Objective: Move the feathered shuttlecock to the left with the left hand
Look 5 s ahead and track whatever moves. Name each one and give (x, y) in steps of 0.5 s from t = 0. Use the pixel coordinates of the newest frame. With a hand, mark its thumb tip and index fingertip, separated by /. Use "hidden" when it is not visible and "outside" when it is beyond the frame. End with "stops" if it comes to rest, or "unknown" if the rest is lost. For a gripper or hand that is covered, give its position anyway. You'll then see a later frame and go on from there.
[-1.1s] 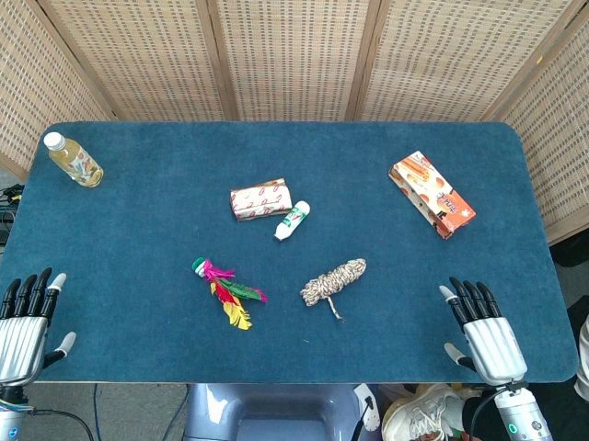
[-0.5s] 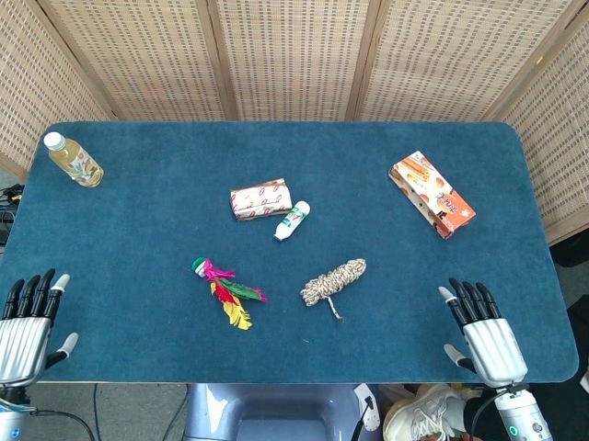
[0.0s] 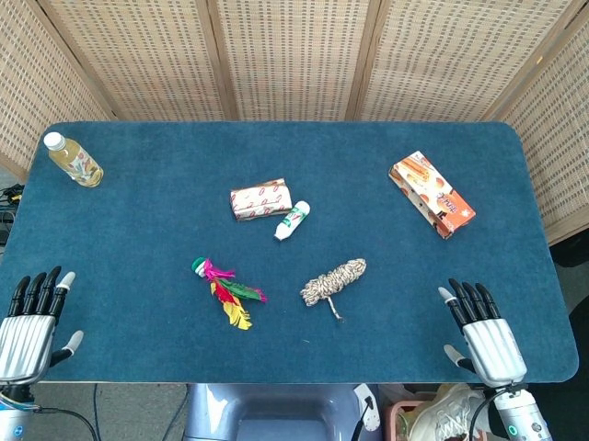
colorful feathered shuttlecock: (226, 289) (226, 289) (226, 289) (226, 289) (226, 289) (226, 288) (226, 282) (206, 273) (173, 264) (165, 262) (160, 260)
left robot hand: (81, 333)/(73, 274) (129, 312)/(133, 268) (179, 295)/(190, 260) (218, 294)/(232, 264) (237, 298)/(251, 273) (242, 298)/(254, 277) (239, 294)/(250, 273) (211, 284)/(218, 263) (168, 269)/(168, 254) (156, 265)/(155, 250) (154, 266)/(156, 237)

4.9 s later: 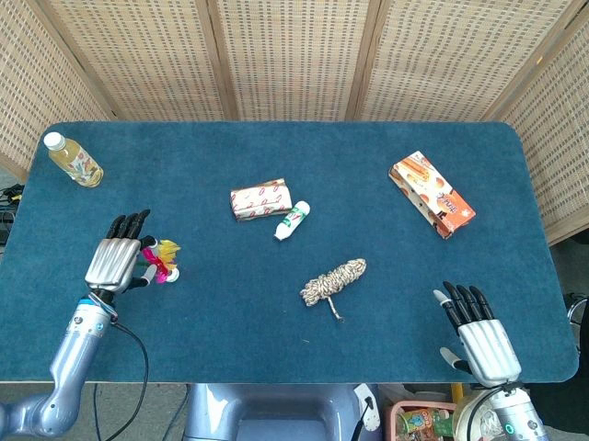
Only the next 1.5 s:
left robot hand: (154, 266)/(156, 244) (157, 266)/(156, 208) (123, 296)/(118, 237) (96, 332)/(91, 276)

